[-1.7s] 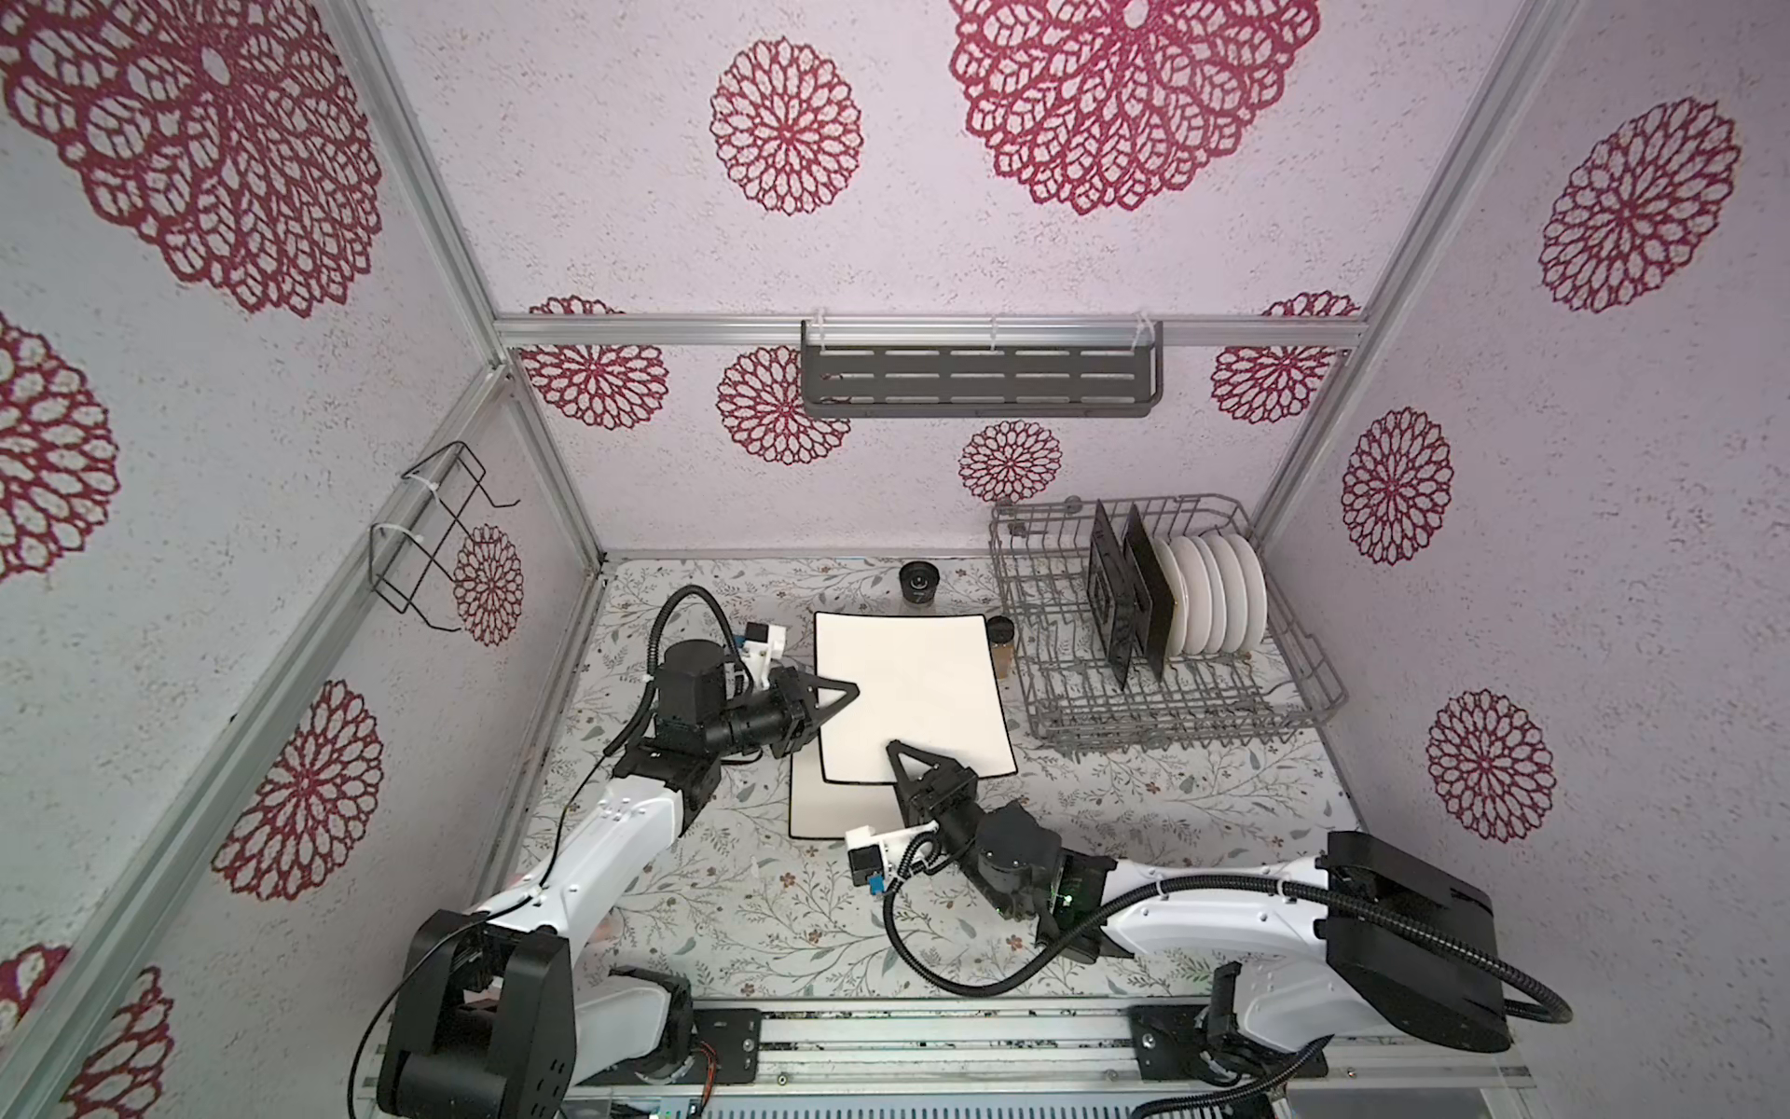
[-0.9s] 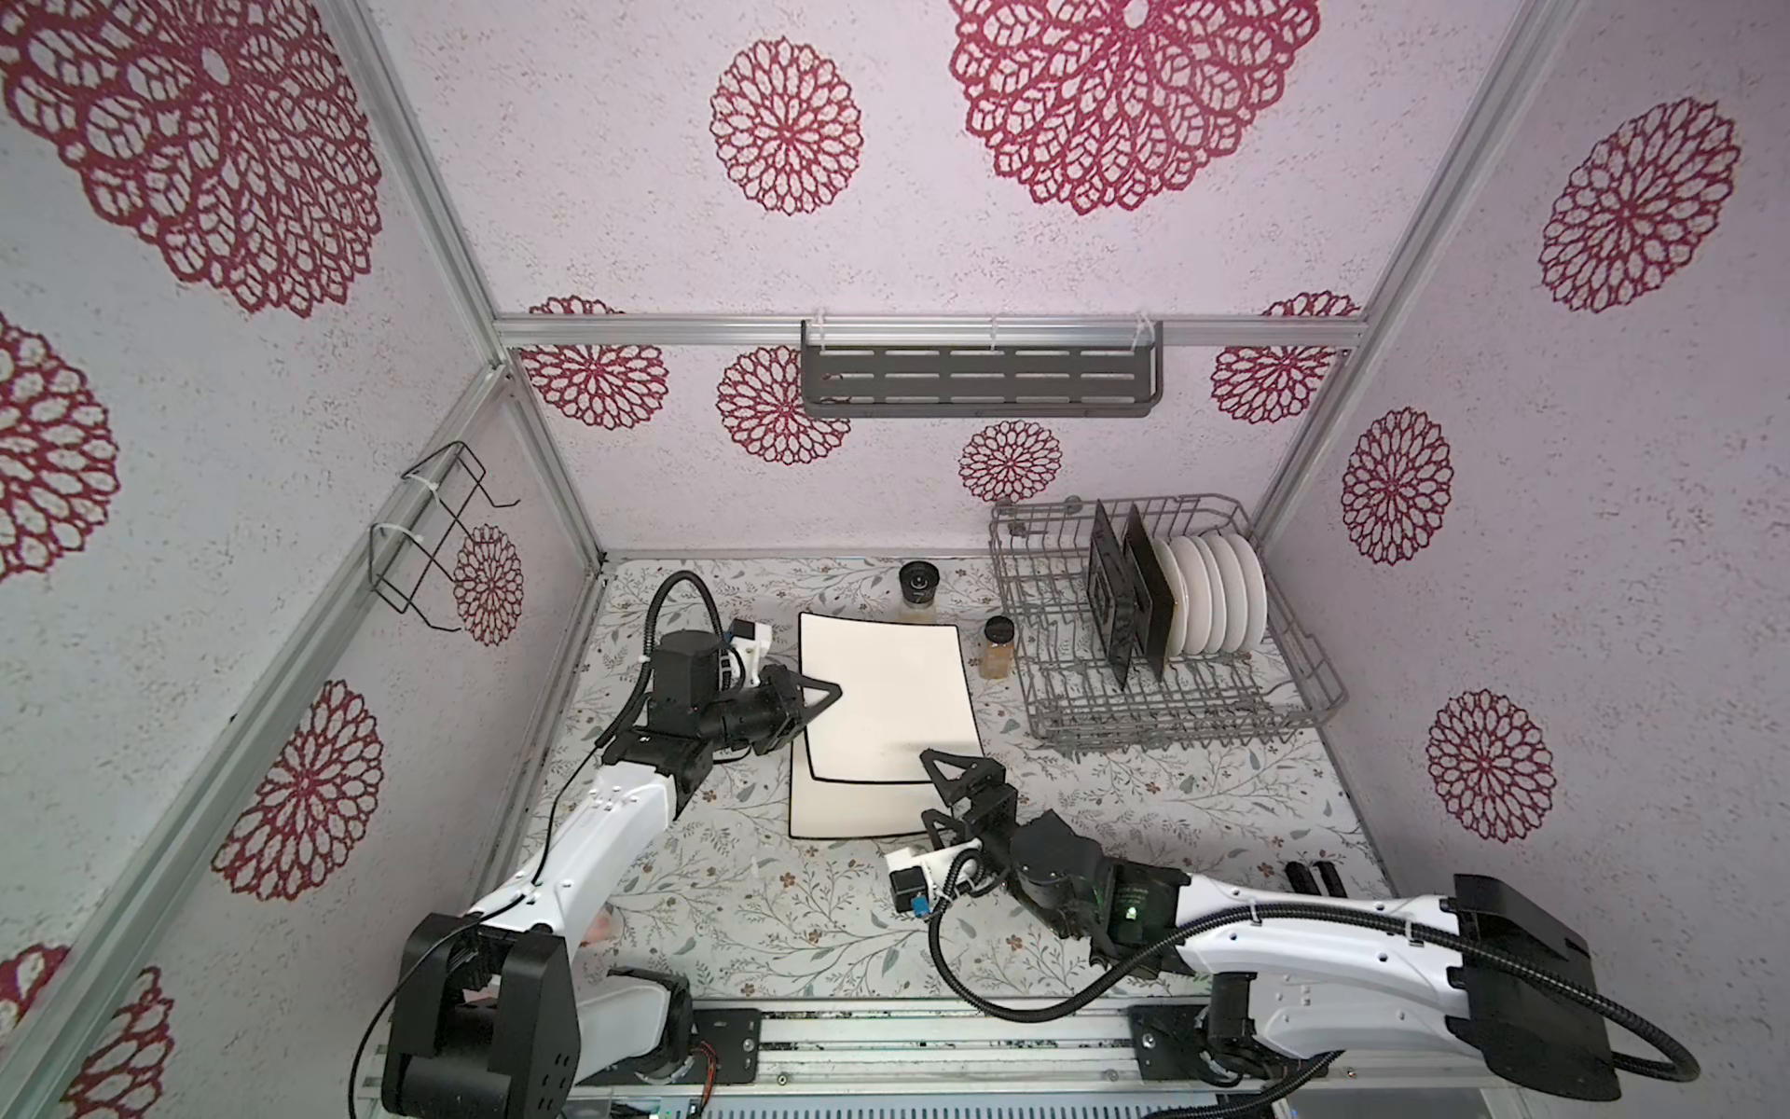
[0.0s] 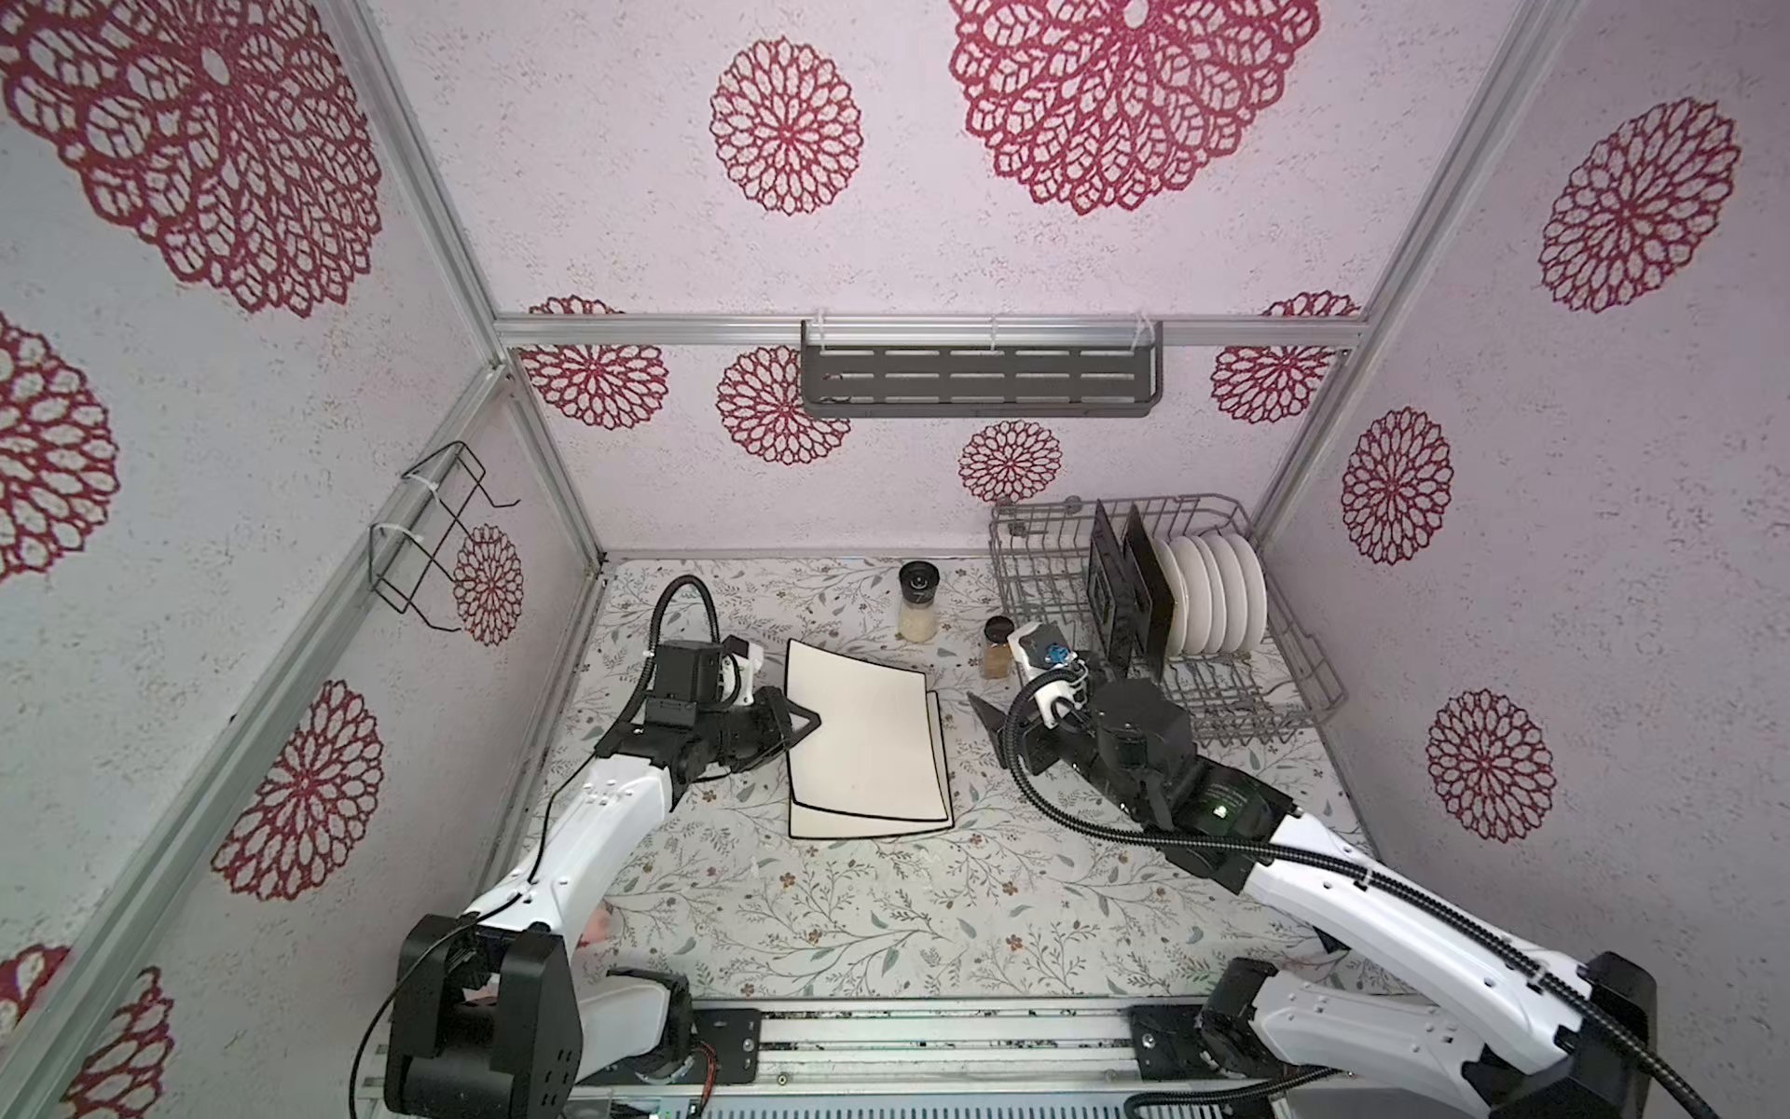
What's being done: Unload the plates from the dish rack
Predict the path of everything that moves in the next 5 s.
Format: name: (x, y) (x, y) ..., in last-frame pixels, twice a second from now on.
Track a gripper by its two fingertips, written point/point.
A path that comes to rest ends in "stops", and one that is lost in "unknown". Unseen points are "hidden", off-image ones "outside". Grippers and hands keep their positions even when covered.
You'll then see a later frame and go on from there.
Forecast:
robot's left gripper: (810, 723)/(817, 718) (804, 732)/(811, 728) (803, 744)/(810, 740) (800, 740)/(807, 735) (799, 737)/(805, 733) (796, 738)/(804, 732) (785, 758)/(799, 748) (779, 765)/(797, 753) stops
robot's right gripper: (973, 698)/(1038, 655) (947, 711)/(988, 700) (929, 727)/(964, 728) (927, 732)/(961, 735) (922, 735)/(958, 740) (918, 745)/(954, 750) (917, 745)/(953, 749) (917, 746)/(953, 749) (919, 748)/(954, 750) (920, 749)/(954, 751) (914, 734)/(948, 735)

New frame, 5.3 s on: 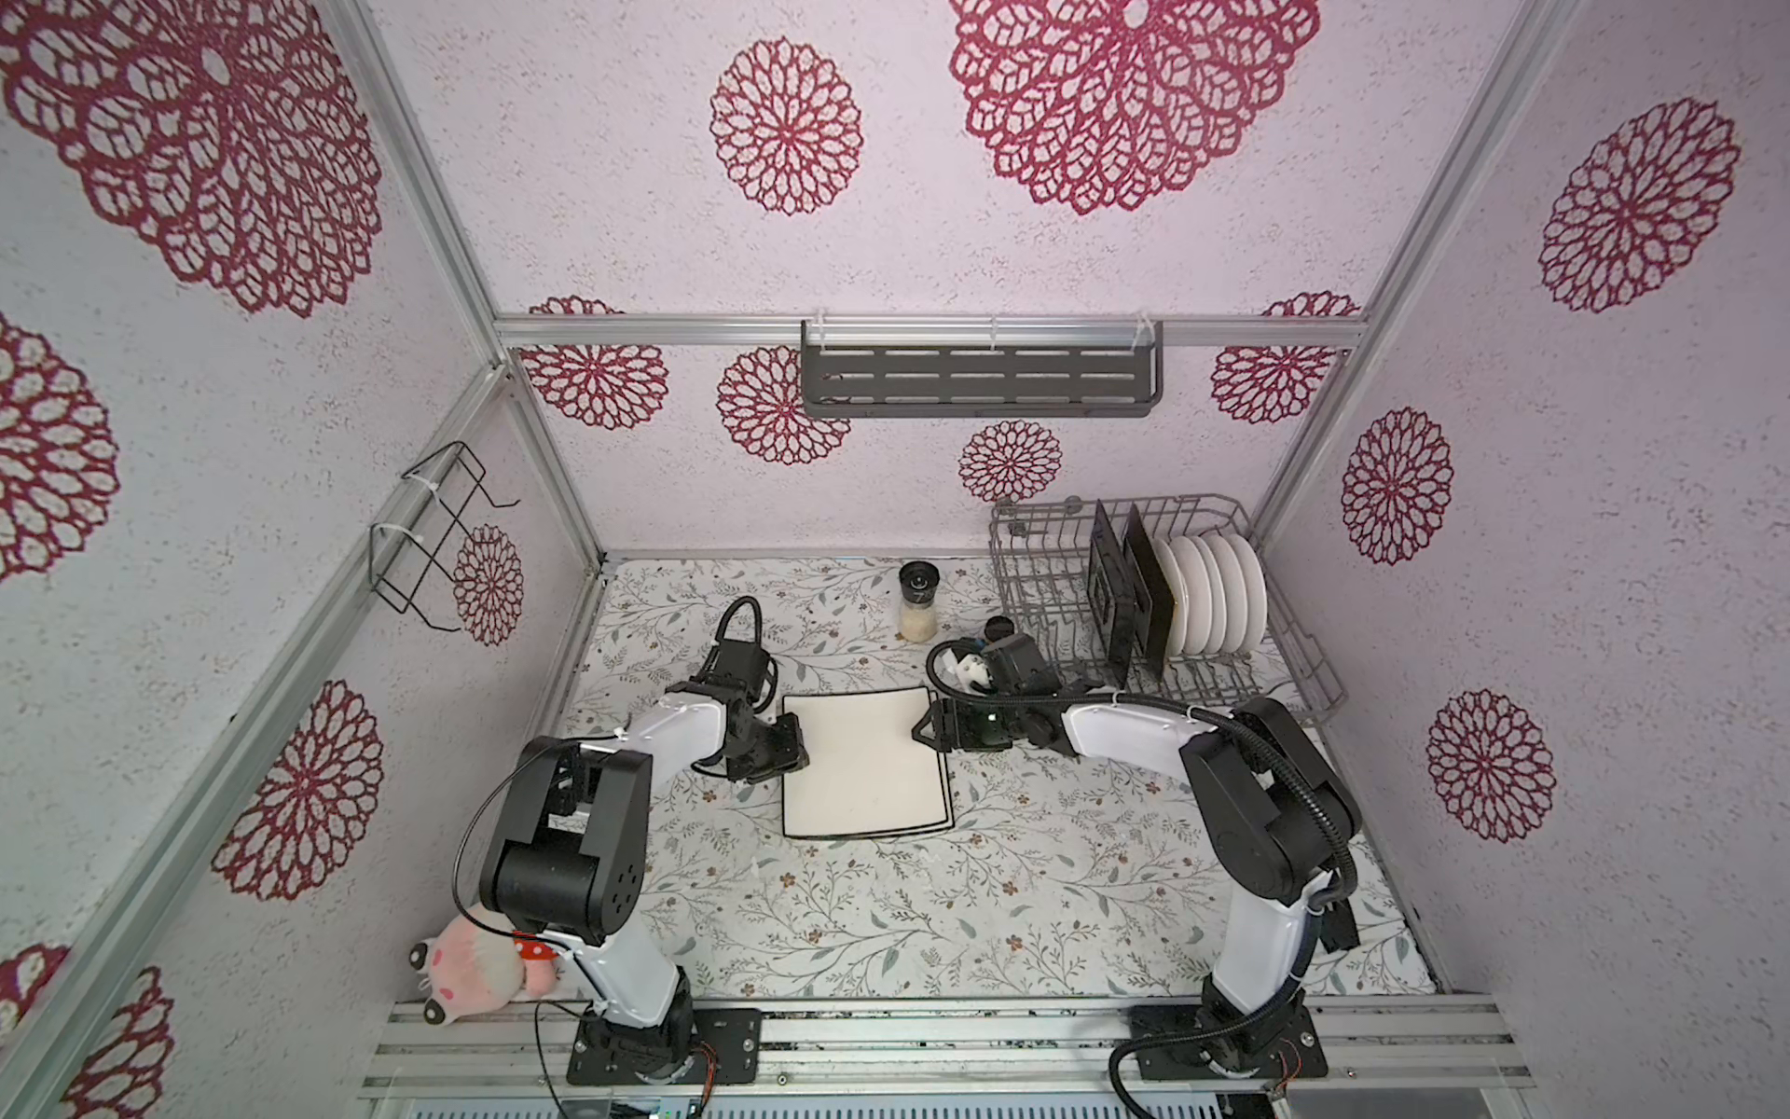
robot's left gripper: (783, 768)/(805, 761) (786, 761)/(807, 756) (780, 766)/(804, 761) (762, 724)/(792, 720) (711, 718)/(777, 723) (707, 741)/(777, 759) stops
robot's right gripper: (915, 733)/(948, 733) (921, 736)/(952, 735) (928, 742)/(966, 735) (952, 699)/(1012, 673) (1046, 705)/(1121, 678) (1076, 727)/(1152, 694) (1091, 724)/(1158, 695) (1088, 712)/(1151, 685) (1091, 670)/(1151, 647) (1083, 640)/(1137, 619) (1084, 621)/(1128, 605)

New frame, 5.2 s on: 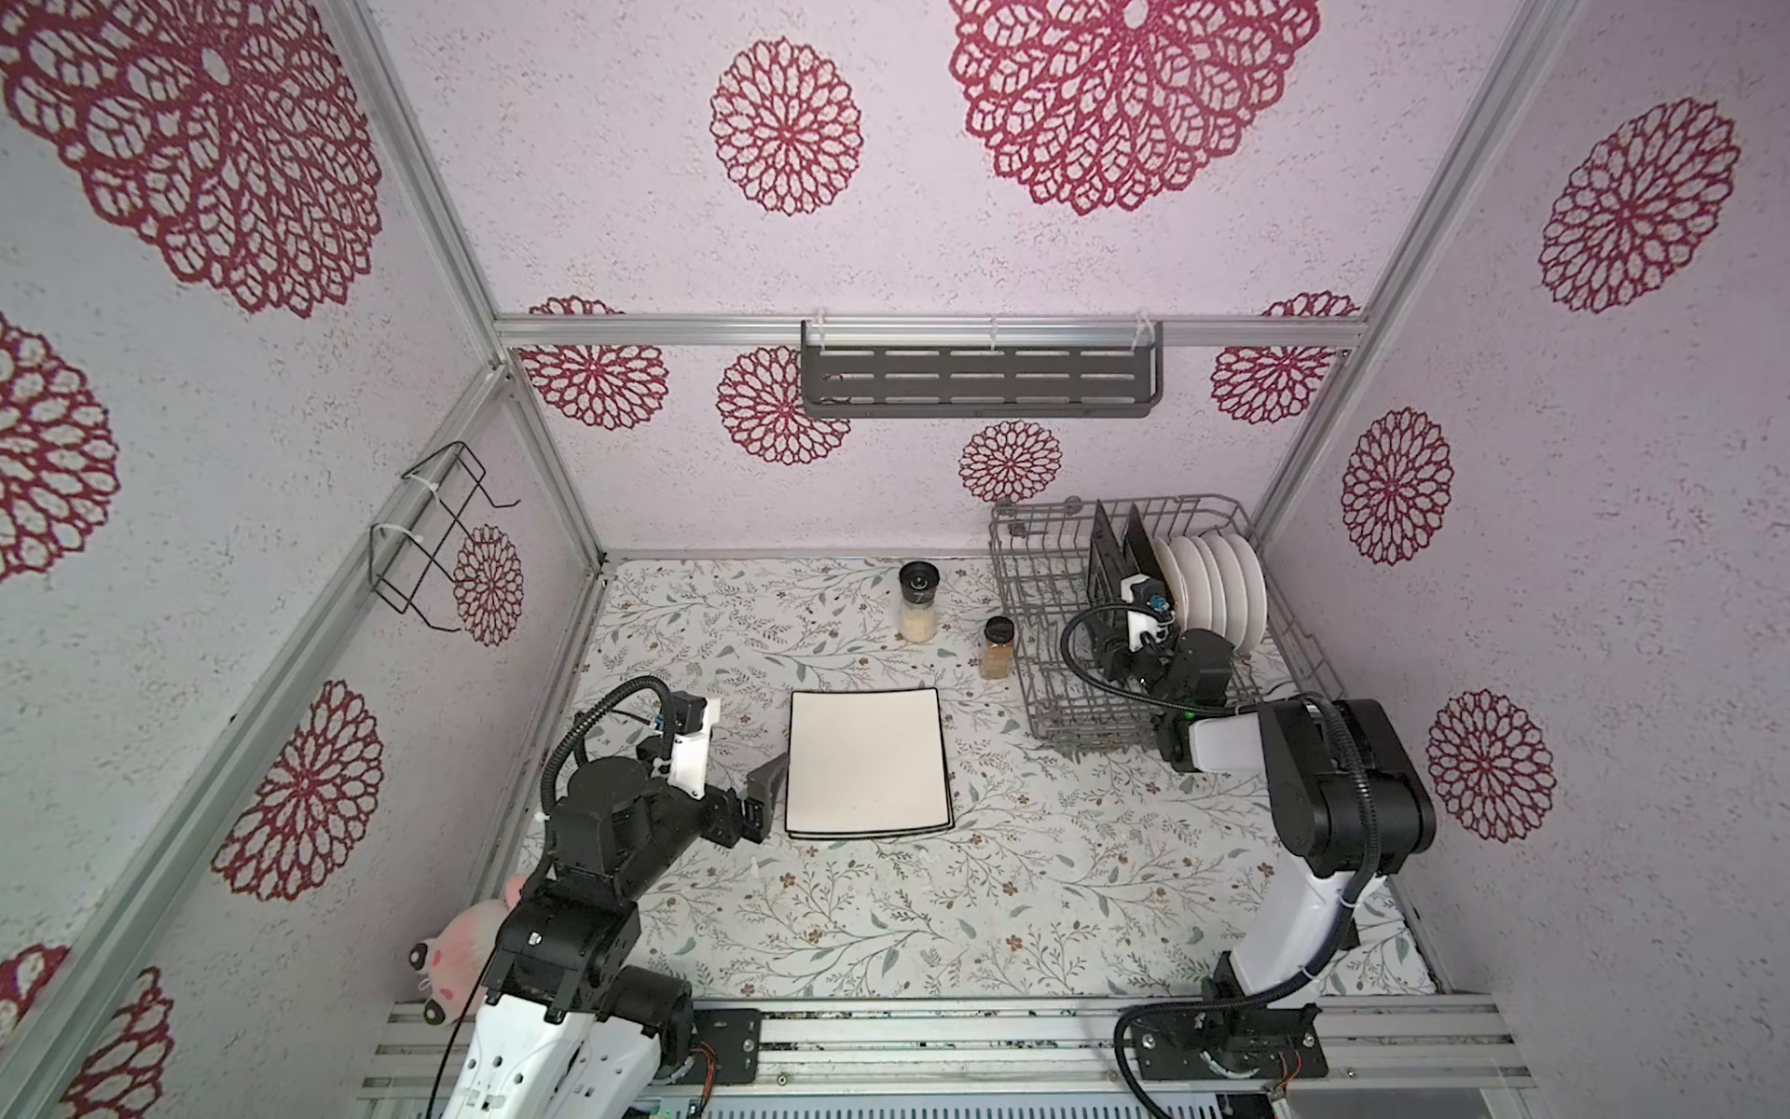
square plate with flower pattern: (1110, 593) (1108, 590) (1110, 586) (1112, 581) (1108, 579) (1108, 577) (1075, 579) (1036, 582) (998, 584) (965, 633) (957, 670)
robot's left gripper: (712, 733)/(787, 758) (713, 732)/(788, 758) (713, 732)/(788, 758) (713, 732)/(788, 760) (713, 733)/(787, 765) (711, 736)/(785, 772) (707, 738)/(781, 776) (698, 741)/(775, 781) (689, 739)/(766, 773) (692, 708)/(769, 718) (744, 693)/(805, 694)
robot's right gripper: (1087, 613)/(1121, 601) (1091, 606)/(1110, 599) (1104, 599)/(1115, 595) (1107, 596)/(1117, 593) (1105, 593)/(1114, 590) (1104, 590)/(1114, 587) (1080, 598)/(1089, 593) (1059, 591)/(1068, 585) (1014, 613)/(1023, 604) (971, 674)/(976, 662) (947, 716)/(948, 706)

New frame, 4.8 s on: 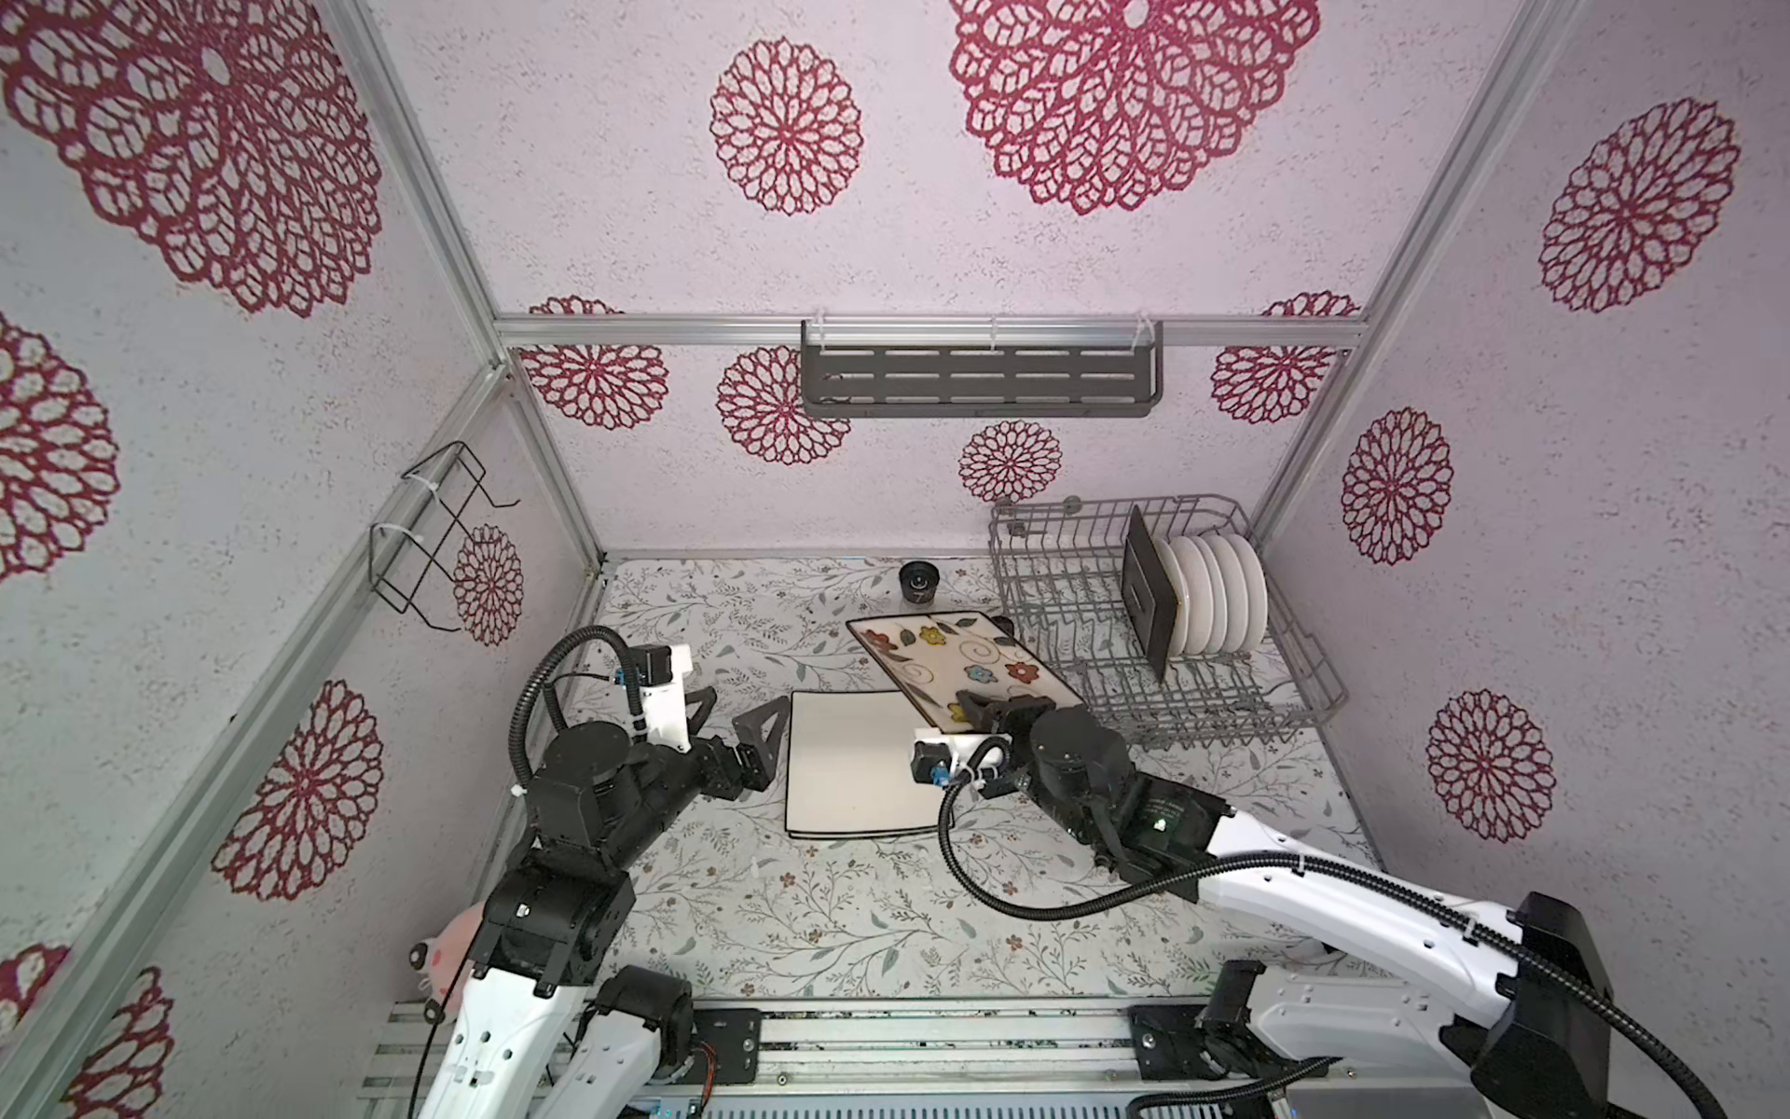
square plate with flower pattern: (962, 669) (951, 671) (931, 673) (907, 680) (910, 682) (913, 683) (913, 686) (918, 708) (904, 713) (885, 725) (872, 733)
robot's left gripper: (715, 693)/(786, 701) (779, 701)/(829, 690) (815, 710)/(850, 685) (832, 703)/(861, 678) (851, 692)/(865, 677) (869, 684)/(873, 678) (870, 689)/(874, 683) (871, 702)/(875, 696) (862, 702)/(868, 696) (847, 712)/(853, 707) (834, 727)/(842, 723)
robot's right gripper: (958, 706)/(960, 695) (941, 714)/(942, 705) (915, 715)/(915, 708) (889, 722)/(889, 715) (887, 723)/(888, 717) (892, 725)/(892, 718) (891, 731)/(892, 716) (893, 749)/(897, 714) (909, 814)/(923, 748) (913, 843)/(949, 761) (900, 791)/(945, 749)

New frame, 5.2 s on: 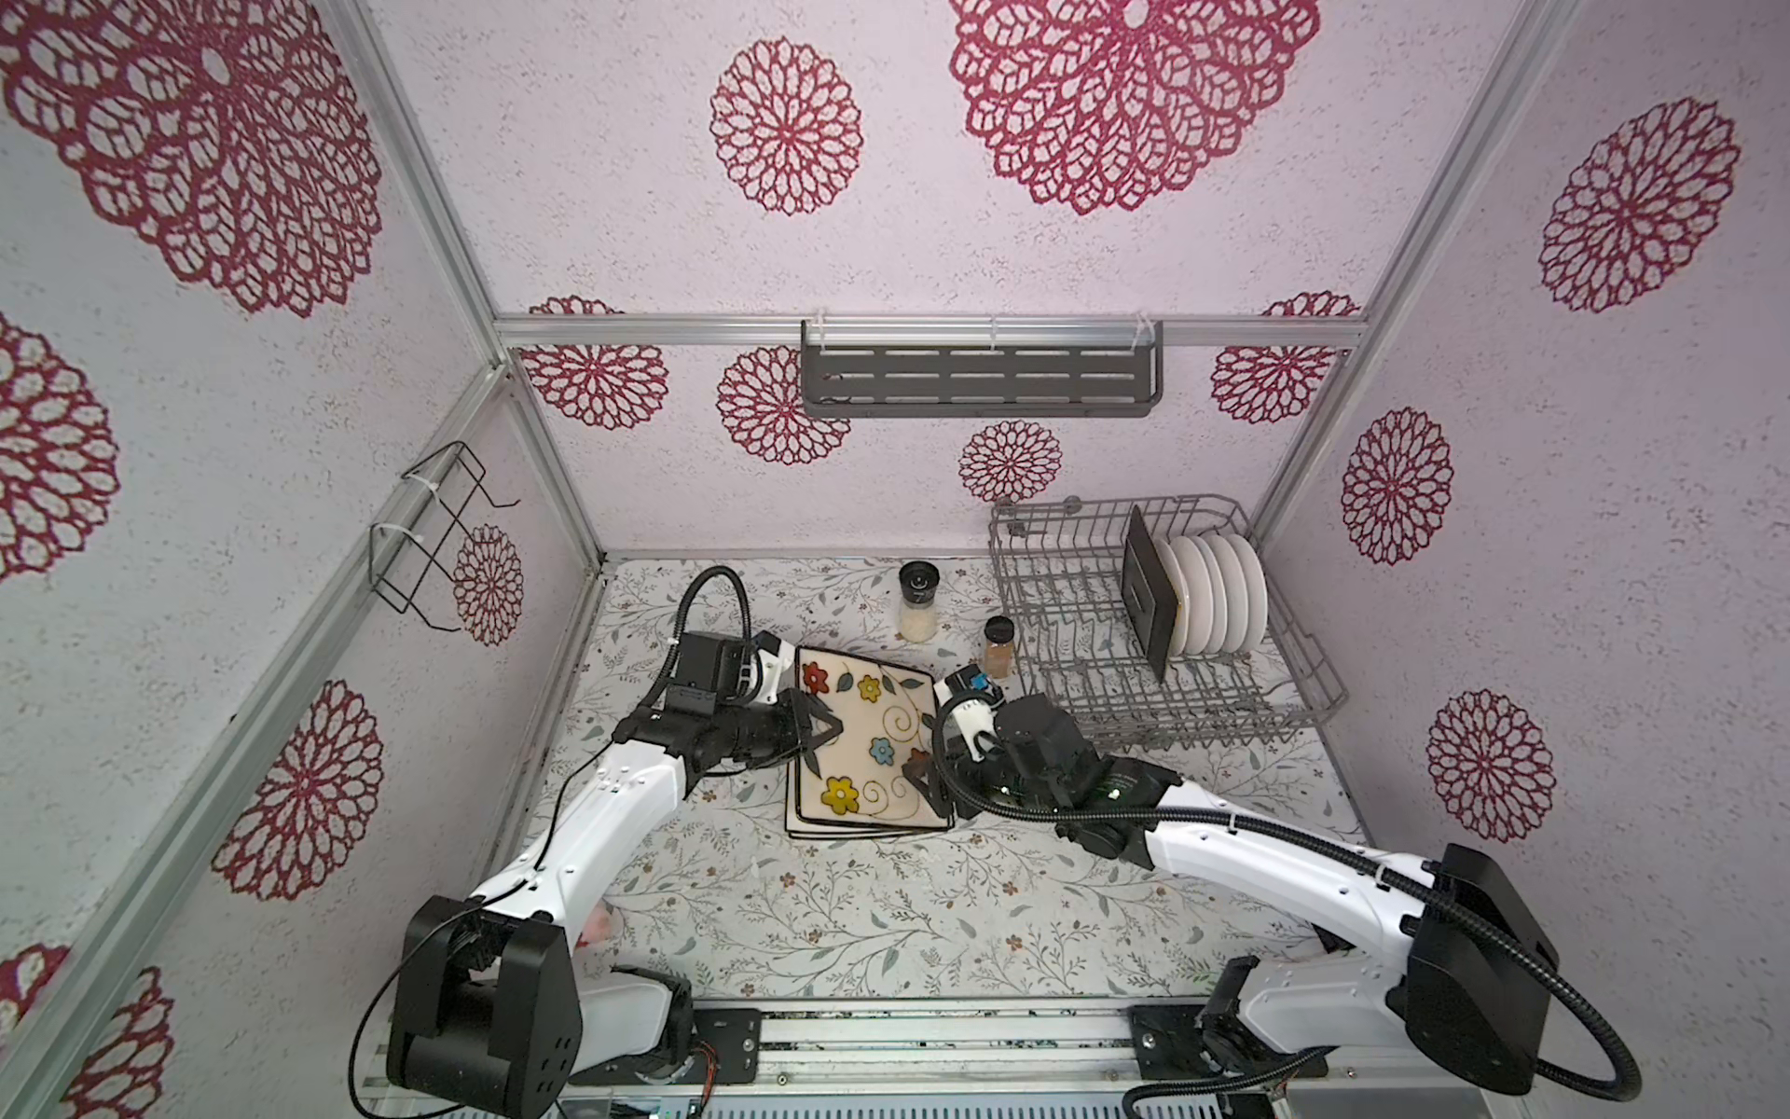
robot's left gripper: (830, 728)/(838, 724) (817, 719)/(824, 714) (816, 727)/(824, 723) (814, 732)/(821, 727) (814, 732)/(822, 726) (808, 741)/(822, 732) (804, 747)/(819, 737) (800, 751)/(817, 740) stops
robot's right gripper: (906, 768)/(949, 744) (911, 734)/(950, 728) (915, 724)/(953, 723) (912, 730)/(949, 731) (911, 723)/(948, 725) (913, 728)/(950, 730) stops

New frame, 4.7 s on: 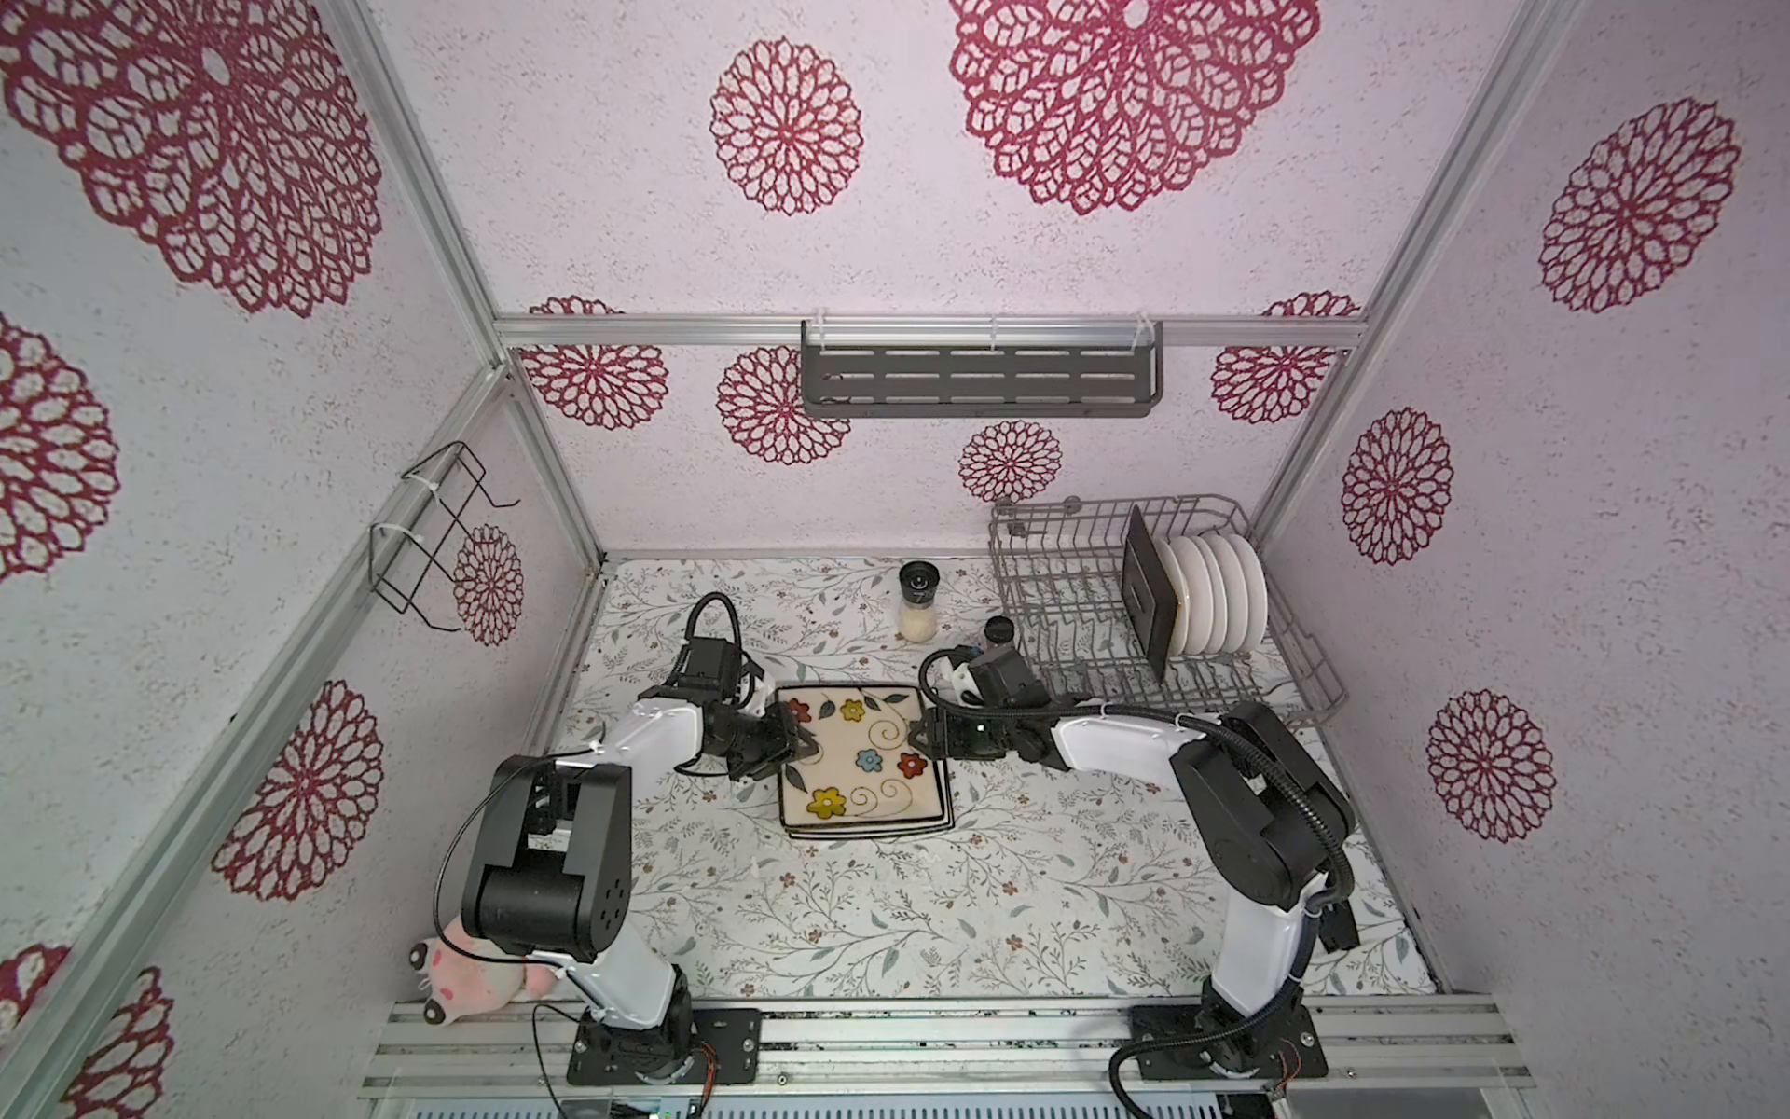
robot's left gripper: (798, 759)/(816, 748) (796, 761)/(815, 750) (792, 765)/(813, 754) (789, 763)/(810, 752) (788, 762)/(810, 752) (788, 759)/(808, 749) (787, 759)/(808, 749) (786, 749)/(807, 740) (778, 730)/(805, 720) (755, 703)/(790, 697) (699, 719)/(766, 728)
robot's right gripper: (910, 739)/(942, 740) (912, 740)/(942, 740) (912, 740)/(942, 741) (914, 743)/(942, 742) (917, 758)/(945, 755) (921, 762)/(945, 758) (925, 767)/(945, 763) (921, 766)/(951, 759) (914, 747)/(975, 727) (961, 702)/(1031, 674) (1059, 687)/(1142, 662)

